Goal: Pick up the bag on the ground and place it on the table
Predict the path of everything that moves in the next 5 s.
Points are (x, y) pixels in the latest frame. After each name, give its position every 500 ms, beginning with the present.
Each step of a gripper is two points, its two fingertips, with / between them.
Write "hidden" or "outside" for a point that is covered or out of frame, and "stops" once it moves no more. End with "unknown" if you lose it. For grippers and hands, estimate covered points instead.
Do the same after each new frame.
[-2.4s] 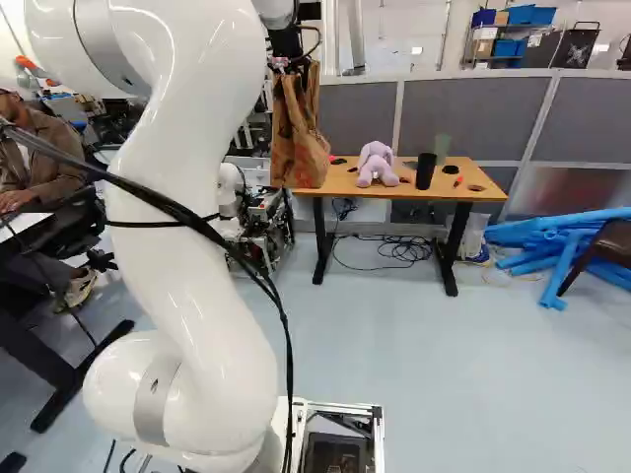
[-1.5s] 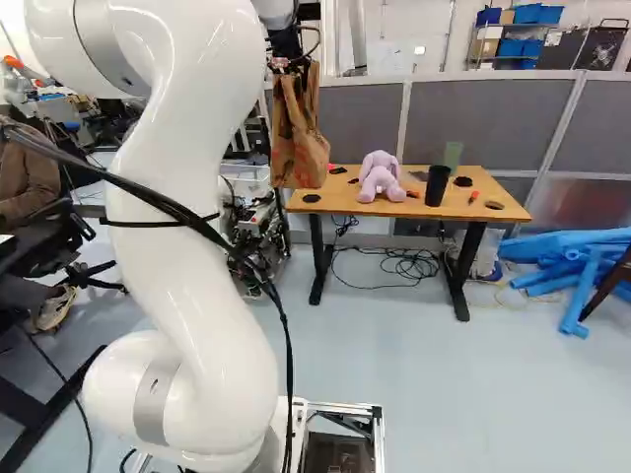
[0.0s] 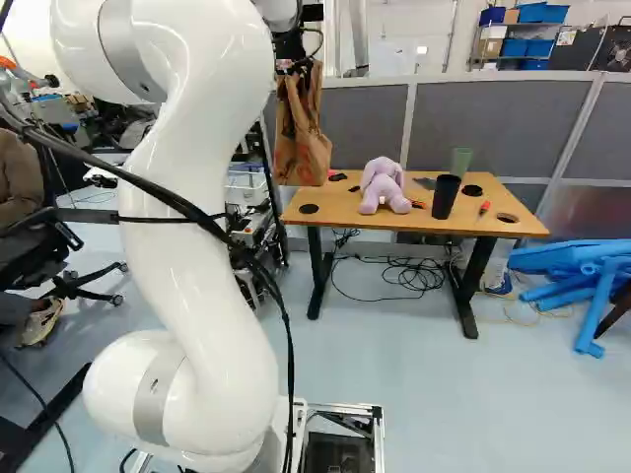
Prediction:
brown paper bag: (301, 133) (308, 138) (315, 144) (318, 152) (319, 161) (320, 170) (320, 178) stops
robot gripper: (299, 105)/(305, 105) (306, 112)/(312, 112) (313, 119)/(318, 119) (317, 128)/(322, 128) (318, 138)/(323, 138) (316, 145)/(326, 145) (304, 146)/(337, 144) (301, 139)/(340, 137) (300, 132)/(339, 130) (300, 123)/(339, 121) (298, 114)/(338, 112)

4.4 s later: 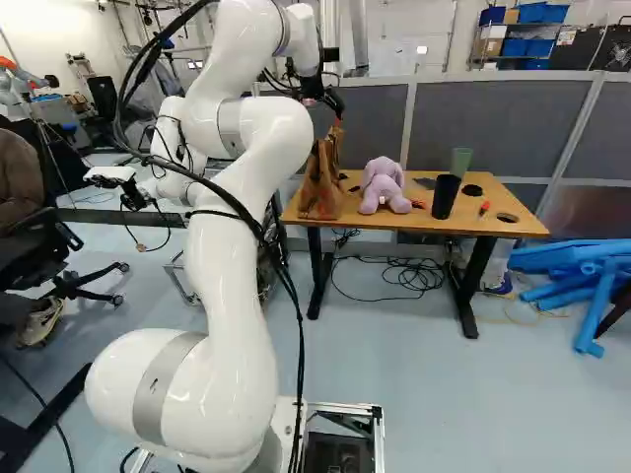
brown paper bag: (320, 178) (320, 178) (320, 178) (320, 178) (320, 178) (320, 178) (321, 176) (323, 172) (324, 168) (326, 165) (326, 163)
robot gripper: (300, 124)/(339, 122) (299, 115)/(338, 113) (296, 110)/(337, 108) (294, 107)/(336, 105) (292, 108)/(335, 107) stops

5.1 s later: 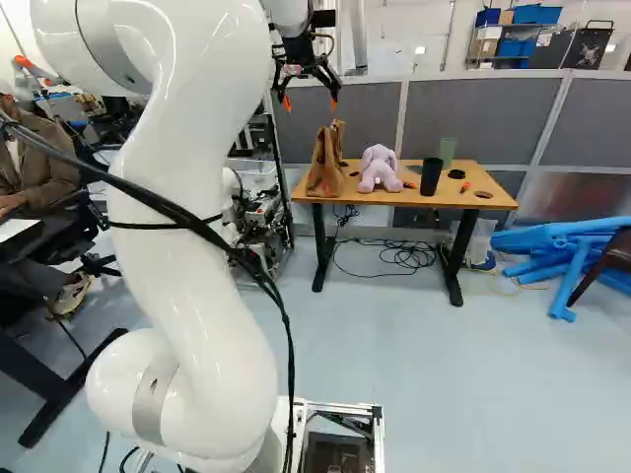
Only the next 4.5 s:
robot gripper: (289, 112)/(333, 111) (290, 117)/(333, 116) (289, 126)/(333, 126) (288, 139)/(331, 139) (285, 157)/(329, 158) (282, 180)/(325, 180) (278, 200)/(321, 200) (275, 216)/(317, 217) (272, 228)/(314, 229) (270, 235)/(313, 236)

